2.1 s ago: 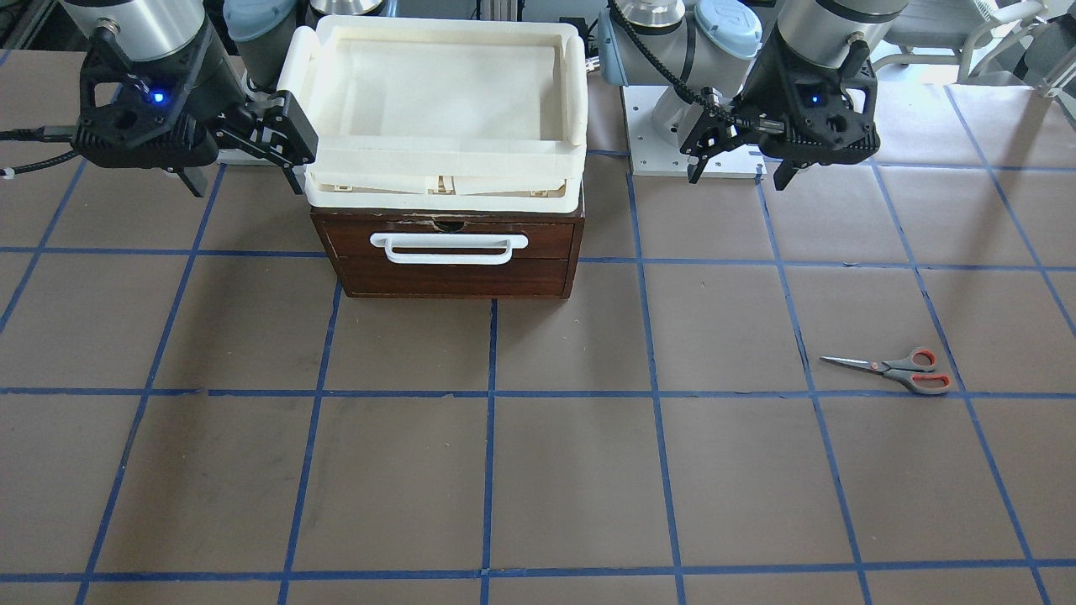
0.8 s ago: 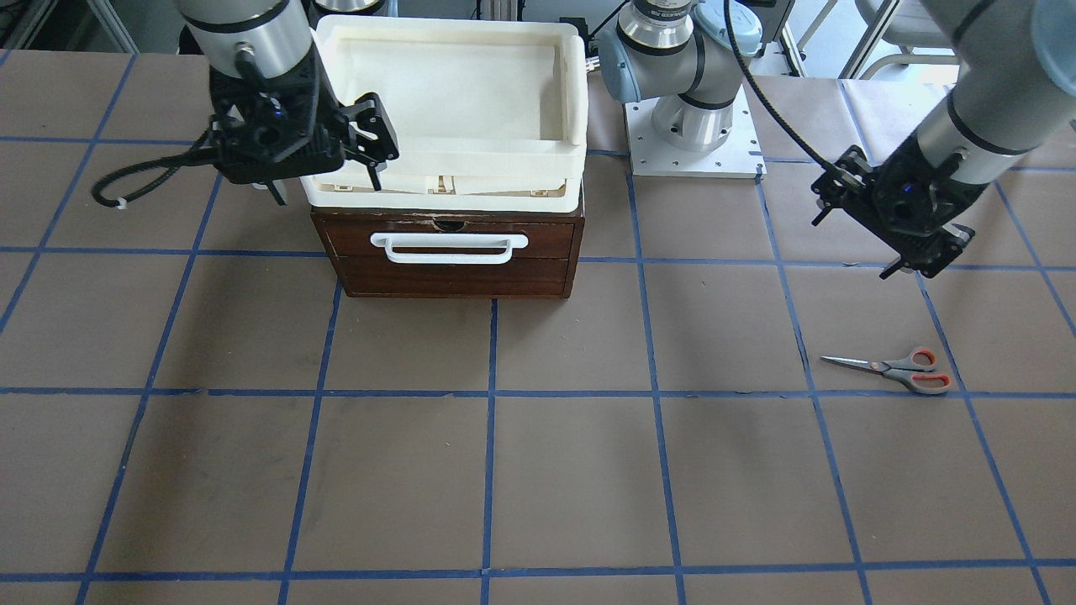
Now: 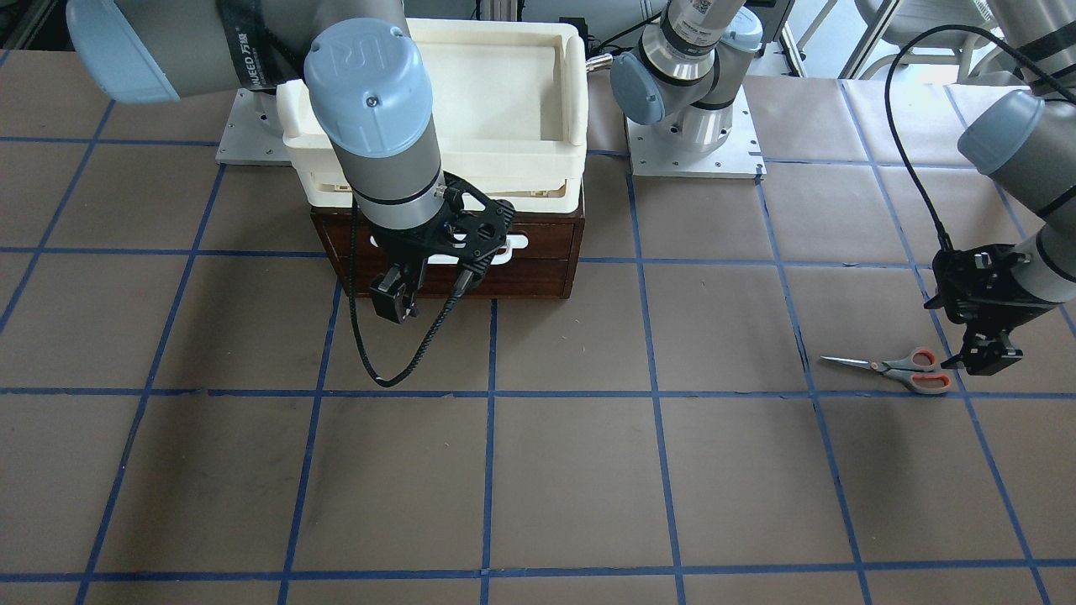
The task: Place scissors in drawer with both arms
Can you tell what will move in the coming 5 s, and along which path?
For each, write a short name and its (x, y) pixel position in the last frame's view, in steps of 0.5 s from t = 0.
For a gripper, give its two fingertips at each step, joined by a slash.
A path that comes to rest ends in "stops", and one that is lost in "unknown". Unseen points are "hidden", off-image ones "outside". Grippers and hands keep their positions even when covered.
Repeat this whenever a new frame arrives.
grey and orange scissors: (894, 370) (894, 370) (894, 370) (894, 370) (896, 370) (901, 371) (906, 373) (914, 375) stops
wooden drawer with white handle: (447, 208) (447, 208) (447, 208) (447, 208) (447, 208) (447, 208) (447, 208) (447, 214) (447, 222) (447, 233) (447, 245)
robot's left gripper: (940, 367)/(921, 314) (930, 389)/(912, 340) (905, 388)/(889, 339) (893, 391)/(878, 341) (891, 396)/(878, 351) (888, 390)/(882, 366) (892, 388)/(888, 370) (912, 395)/(907, 376) (921, 396)/(916, 377) (918, 392)/(913, 373) (911, 387)/(907, 367)
robot's right gripper: (440, 249)/(405, 312) (436, 261)/(429, 328) (440, 268)/(442, 335) (439, 255)/(440, 321) (438, 252)/(436, 317) (440, 255)/(437, 319) (446, 271)/(444, 316) (445, 275)/(444, 310) (450, 287)/(450, 321) (448, 303)/(447, 337) (451, 321)/(450, 355)

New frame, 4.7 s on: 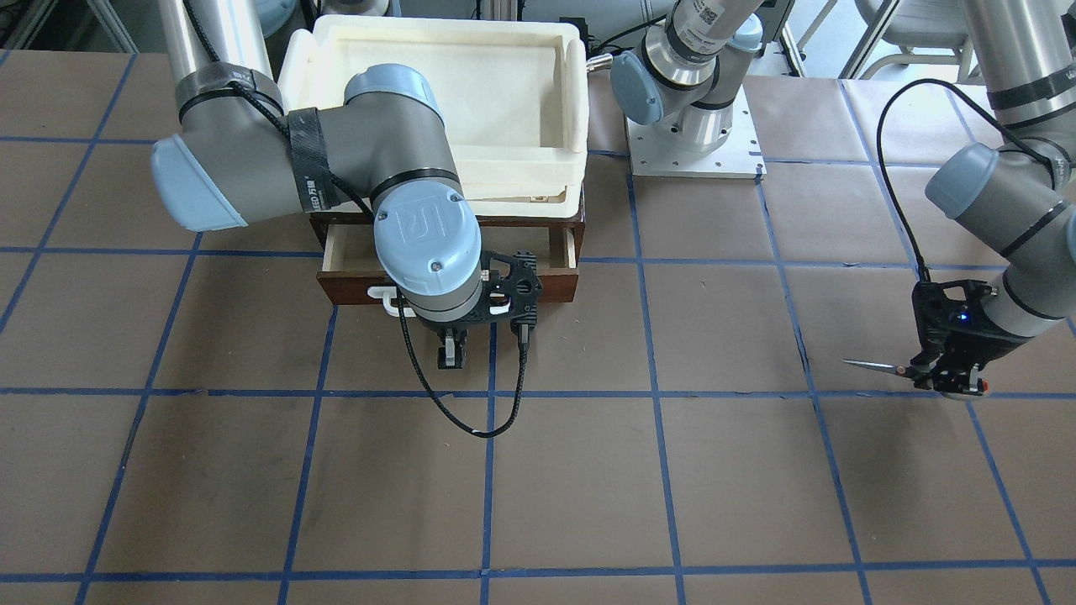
grey and orange scissors: (923, 375) (921, 370) (920, 360) (919, 347) (917, 334) (915, 321) (896, 312) (844, 302) (769, 291) (677, 286) (585, 281)
wooden drawer with white handle: (447, 239) (447, 249) (448, 262) (449, 275) (450, 288) (450, 301) stops
robot's left gripper: (914, 390)/(910, 371) (911, 384)/(906, 365) (912, 375)/(907, 355) (919, 360)/(916, 340) (918, 346)/(915, 325) (914, 336)/(911, 315) (884, 323)/(882, 302) (852, 315)/(850, 293) (769, 303)/(764, 279) (657, 293)/(652, 270) (559, 292)/(554, 270)
robot's right gripper: (449, 311)/(449, 345) (449, 329)/(448, 364) (449, 346)/(448, 381) (446, 363)/(445, 399) (447, 381)/(445, 418) (452, 399)/(450, 437) (450, 407)/(448, 445) (424, 371)/(401, 440) (352, 263)/(289, 328) (345, 204)/(257, 237) (314, 192)/(215, 202)

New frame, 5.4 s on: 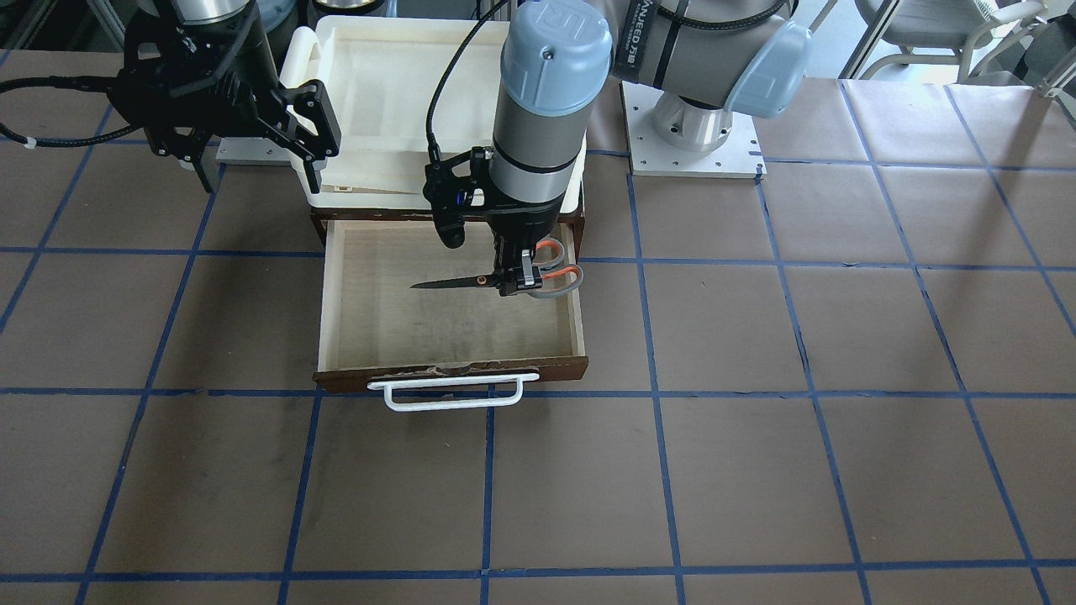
grey and orange scissors: (508, 277) (488, 282) (469, 288) (474, 306) stops
robot's left gripper: (506, 297)/(500, 275) (468, 308)/(463, 287) (466, 309)/(461, 288) (468, 315)/(462, 279) (492, 309)/(481, 253) (604, 279)/(567, 221) (703, 244)/(629, 202) (730, 205)/(649, 186) (762, 190)/(680, 184) stops
robot's right gripper: (309, 189)/(209, 187) (328, 179)/(230, 182) (332, 178)/(234, 181) (328, 175)/(230, 176) (318, 178)/(218, 178) (294, 182)/(194, 181) (291, 182)/(192, 180) (292, 181)/(192, 178) stops

